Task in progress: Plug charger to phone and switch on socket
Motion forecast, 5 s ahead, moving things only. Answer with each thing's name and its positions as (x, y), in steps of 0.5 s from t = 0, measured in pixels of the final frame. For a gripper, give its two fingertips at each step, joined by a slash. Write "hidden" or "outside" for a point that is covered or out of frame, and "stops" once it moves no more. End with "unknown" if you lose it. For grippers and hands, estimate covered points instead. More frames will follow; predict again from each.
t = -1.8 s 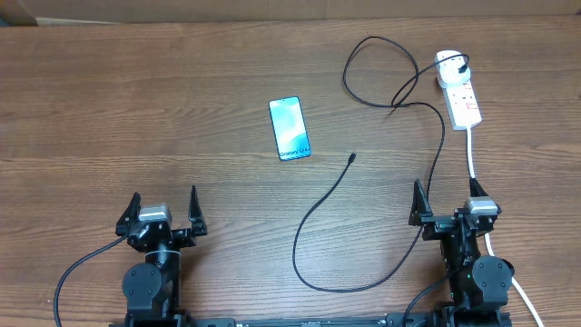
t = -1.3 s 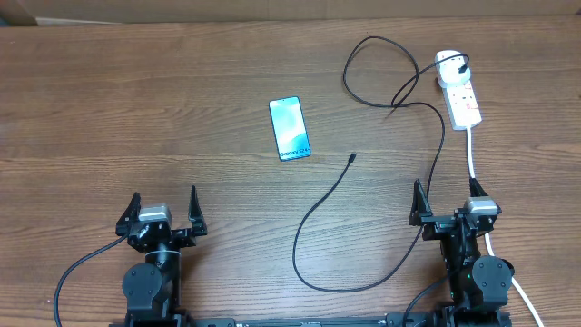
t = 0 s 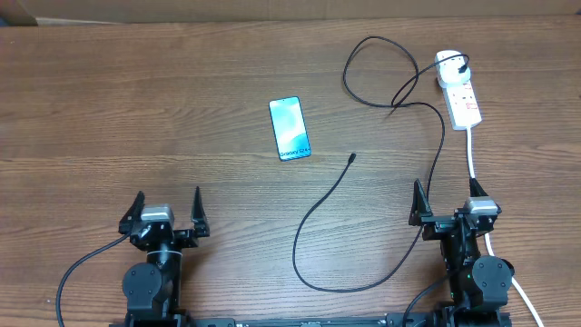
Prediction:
robot's left gripper: (146, 194)/(196, 191) (163, 193)/(206, 190) (168, 195)/(205, 189) (152, 187)/(193, 182) (133, 177)/(181, 179) (111, 162)/(169, 167) (155, 130)/(207, 130) (201, 127)/(244, 131) (215, 121)/(265, 119) (223, 116)/(272, 104) (249, 108)/(292, 93)

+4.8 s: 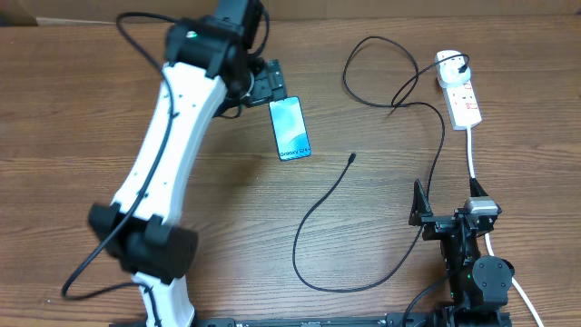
robot's left gripper: (230, 108)/(277, 93) (261, 123)/(301, 107) (275, 135)/(313, 124) (271, 134)/(309, 126) (272, 134)/(310, 128) (270, 131)/(308, 124) (269, 133)/(307, 126) (269, 133)/(307, 127) (269, 134)/(306, 127) (268, 135)/(306, 129) (271, 135)/(303, 130)

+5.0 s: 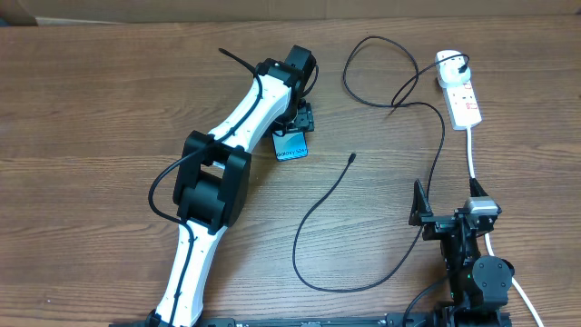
blue-screen smartphone: (288, 129) (287, 129) (287, 129) (288, 130) (293, 134) (299, 136) (304, 138) (306, 139) (304, 140) (297, 141) (294, 142)
robot's left gripper: (271, 135)/(303, 130) (272, 135)/(301, 130) (273, 135)/(301, 130) (273, 135)/(301, 128) (282, 139)/(308, 127) (294, 143)/(315, 127) (291, 145)/(316, 129) (286, 146)/(321, 133) (284, 144)/(319, 136) (282, 145)/(313, 135) (276, 146)/(304, 134)

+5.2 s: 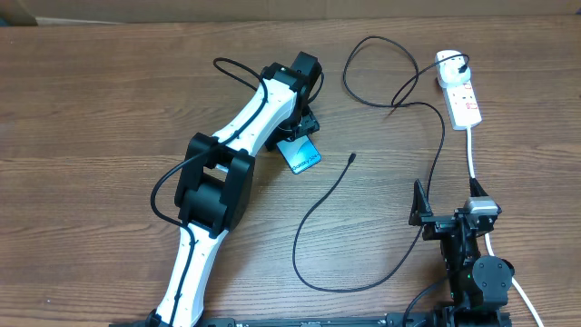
blue-screen smartphone: (293, 142) (293, 142) (292, 142) (291, 143) (291, 143) (291, 144) (292, 144) (292, 144) (289, 144) (282, 144) (274, 144)
robot's left gripper: (276, 147)/(305, 134) (279, 147)/(302, 135) (279, 146)/(302, 134) (279, 145)/(301, 132) (279, 146)/(301, 133) (280, 146)/(302, 133) (283, 146)/(303, 132) (282, 146)/(302, 131) (278, 145)/(297, 130) (274, 145)/(293, 129) (264, 145)/(283, 129)
robot's right gripper: (420, 183)/(470, 181) (420, 183)/(470, 181) (420, 183)/(470, 181) (420, 183)/(470, 181) (420, 183)/(470, 181) (420, 183)/(470, 181) (420, 183)/(470, 181) (420, 183)/(470, 181) (420, 183)/(470, 181) (420, 183)/(470, 181) (401, 190)/(447, 177)

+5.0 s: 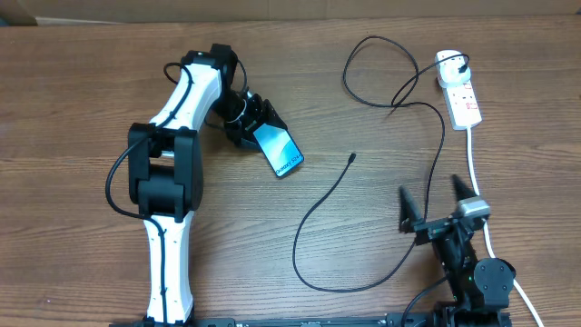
blue-screen smartphone: (274, 144) (279, 137) (286, 131) (292, 126) (295, 120) (297, 114) (298, 109) stops
robot's left gripper: (264, 145)/(283, 129) (269, 140)/(286, 123) (276, 138)/(292, 119) (287, 129)/(299, 109) (291, 125)/(302, 103) (291, 119)/(300, 95) (294, 114)/(300, 89) stops
robot's right gripper: (401, 190)/(447, 177) (391, 204)/(432, 173) (374, 147)/(403, 140) (337, 142)/(355, 146) (314, 135)/(348, 143) (377, 107)/(409, 125) (406, 110)/(432, 132) (348, 123)/(364, 126) (322, 133)/(339, 131) (307, 126)/(330, 125) (306, 119)/(322, 120)

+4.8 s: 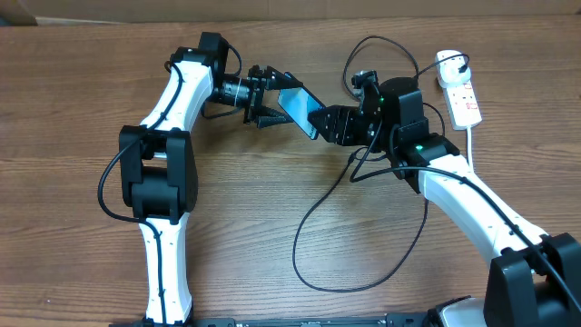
blue-screen smartphone: (300, 108) (301, 110) (303, 112) (305, 113) (307, 114) stops
robot's left gripper: (294, 114)/(300, 88) (294, 115)/(300, 89) (294, 116)/(301, 90) (298, 118)/(306, 91) (298, 119)/(306, 89) (292, 126)/(306, 89) (295, 125)/(312, 90) (303, 125)/(319, 91) stops
robot's right gripper: (312, 117)/(330, 118) (306, 119)/(321, 120) (311, 117)/(322, 118) (315, 118)/(320, 119) (320, 119)/(320, 119) (320, 120)/(320, 120) (320, 121)/(320, 121) (313, 122)/(313, 122) (319, 123)/(319, 123) stops

